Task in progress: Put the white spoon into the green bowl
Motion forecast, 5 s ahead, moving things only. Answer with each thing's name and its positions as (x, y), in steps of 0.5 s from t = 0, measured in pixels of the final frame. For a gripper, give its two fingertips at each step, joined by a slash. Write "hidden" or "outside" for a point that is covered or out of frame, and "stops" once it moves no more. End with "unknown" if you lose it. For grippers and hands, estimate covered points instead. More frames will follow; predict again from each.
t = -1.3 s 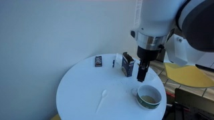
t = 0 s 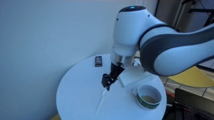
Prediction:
white plastic spoon: (102, 100) (102, 100) (102, 100) (102, 100) hidden hidden hidden hidden hidden hidden (126, 85)
gripper: (122, 83)/(108, 89) (117, 91)/(102, 95) (115, 96)/(100, 99) (105, 102)/(90, 103) (105, 103)/(90, 102) (106, 104)/(91, 103) (106, 104)/(91, 103) (101, 104)/(95, 104) (98, 104)/(96, 104) (101, 96)/(99, 96) (126, 89)/(123, 89)

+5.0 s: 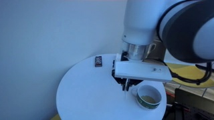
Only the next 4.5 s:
white plastic spoon: (126, 85) (135, 89) (143, 92) (150, 95) (150, 96) (149, 97) (149, 99) stops
gripper: (126, 89)/(123, 89) (148, 91)/(145, 90) (152, 96)/(150, 96) (154, 99)/(152, 98) (154, 96)/(151, 95) (152, 100)/(150, 99) (155, 103)/(146, 99) (160, 98)/(142, 92) (161, 85)/(144, 81) (164, 74)/(145, 72)

